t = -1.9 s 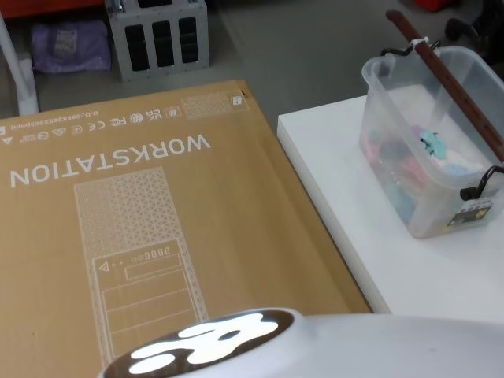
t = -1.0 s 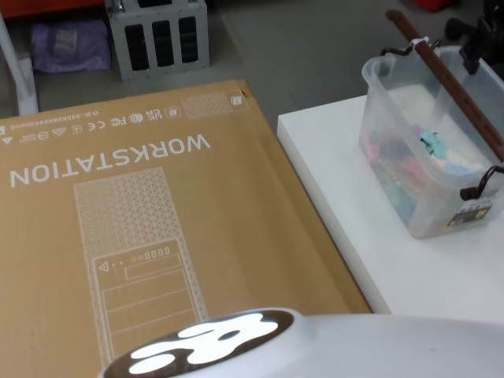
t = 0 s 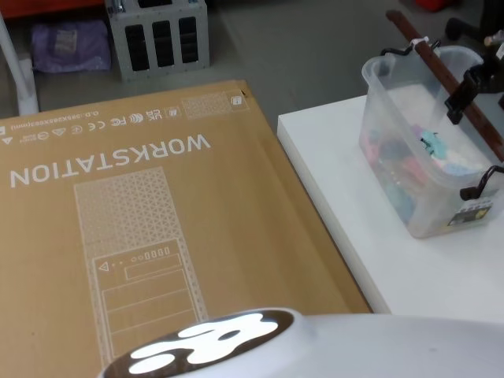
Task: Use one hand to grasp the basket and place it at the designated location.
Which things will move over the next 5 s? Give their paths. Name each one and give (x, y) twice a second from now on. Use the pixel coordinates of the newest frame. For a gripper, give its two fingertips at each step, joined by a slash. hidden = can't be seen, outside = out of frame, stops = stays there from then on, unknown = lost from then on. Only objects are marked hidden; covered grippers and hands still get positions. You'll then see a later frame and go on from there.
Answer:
clear plastic basket with wooden handle: (439, 135) (439, 135) (439, 135) (439, 135) (439, 135) (439, 135) (442, 136) (447, 122) (452, 99) (450, 80) (417, 72)
black robot gripper: (454, 120)/(502, 104) (447, 108)/(496, 93) (440, 109)/(488, 94) (438, 126)/(484, 111) (439, 129)/(483, 113) (444, 129)/(480, 117) (454, 126)/(474, 119) (462, 110)/(476, 105) (469, 84)/(483, 79) (466, 61)/(481, 55) (425, 47)/(440, 40)

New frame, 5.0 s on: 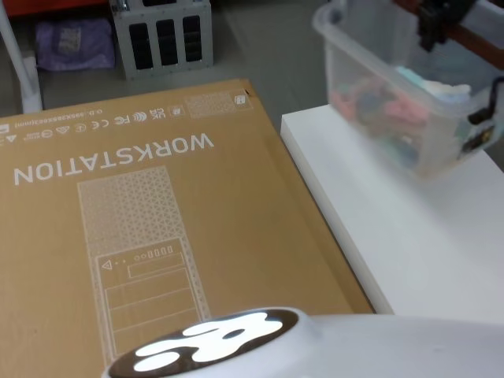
clear plastic basket with wooden handle: (417, 72) (364, 69) (311, 69) (258, 78) (228, 98) (196, 134) (175, 168) (175, 195) (176, 210) (174, 218) (173, 219)
black robot gripper: (425, 47)/(440, 40) (367, 40)/(379, 31) (315, 44)/(324, 34) (266, 57)/(270, 45) (237, 78)/(240, 64) (206, 114)/(206, 100) (186, 149)/(184, 137) (185, 180)/(182, 167) (187, 195)/(184, 182) (188, 203)/(185, 190) (188, 207)/(184, 191)

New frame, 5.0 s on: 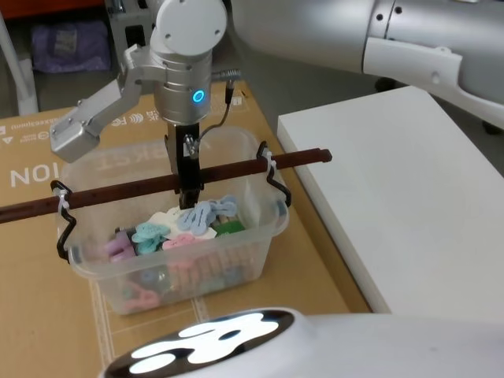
black robot gripper: (188, 207)/(184, 191) (191, 218)/(180, 179) (193, 222)/(180, 173) (195, 213)/(179, 168) (202, 212)/(184, 167) (198, 203)/(179, 158) (189, 167)/(167, 116) (186, 141)/(165, 85) (189, 136)/(168, 79) (192, 151)/(173, 97) (202, 172)/(183, 125)

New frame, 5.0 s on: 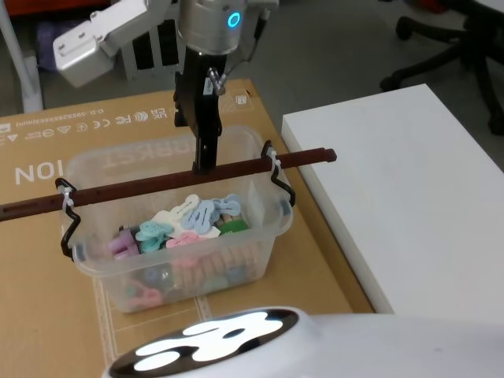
clear plastic basket with wooden handle: (173, 219) (173, 219) (173, 219) (173, 219) (173, 219) (173, 219) (173, 219) (173, 219) (173, 219) (173, 219) (178, 203)
black robot gripper: (202, 172)/(183, 125) (209, 195)/(190, 152) (206, 203)/(184, 161) (193, 214)/(167, 172) (186, 219)/(158, 177) (186, 210)/(160, 168) (187, 208)/(164, 167) (189, 214)/(166, 173) (189, 212)/(171, 179) (184, 204)/(178, 190) (185, 186)/(180, 173)

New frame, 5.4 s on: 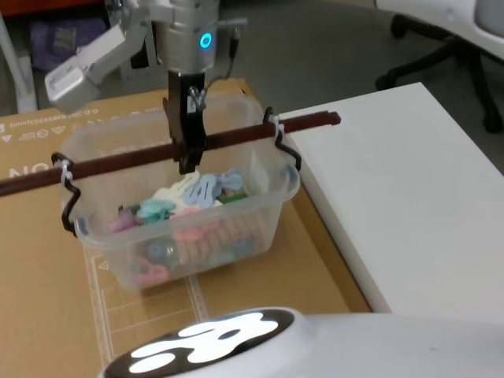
clear plastic basket with wooden handle: (181, 191) (196, 128) (249, 95) (303, 79) (358, 77) (421, 85) (446, 99) (454, 116) (454, 131) (458, 138) (456, 148)
black robot gripper: (187, 172)/(181, 159) (205, 106)/(206, 92) (255, 70)/(260, 57) (307, 50)/(316, 39) (362, 47)/(373, 37) (429, 53)/(442, 45) (459, 69)/(473, 62) (471, 90)/(485, 83) (472, 108)/(485, 102) (474, 118)/(488, 113) (472, 129)/(486, 123)

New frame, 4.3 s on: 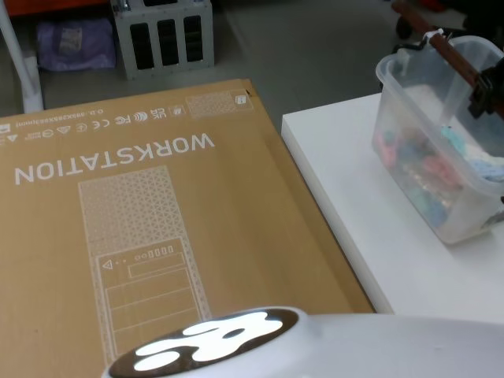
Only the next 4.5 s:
clear plastic basket with wooden handle: (459, 135) (457, 144) (455, 153) stops
black robot gripper: (475, 114)/(489, 109) (473, 125)/(487, 119) (471, 135)/(485, 130) (465, 142)/(485, 135) (458, 145)/(485, 137) (450, 148)/(489, 136) (446, 147)/(494, 132) (444, 136)/(492, 119) (441, 113)/(489, 93) (439, 90)/(485, 66)

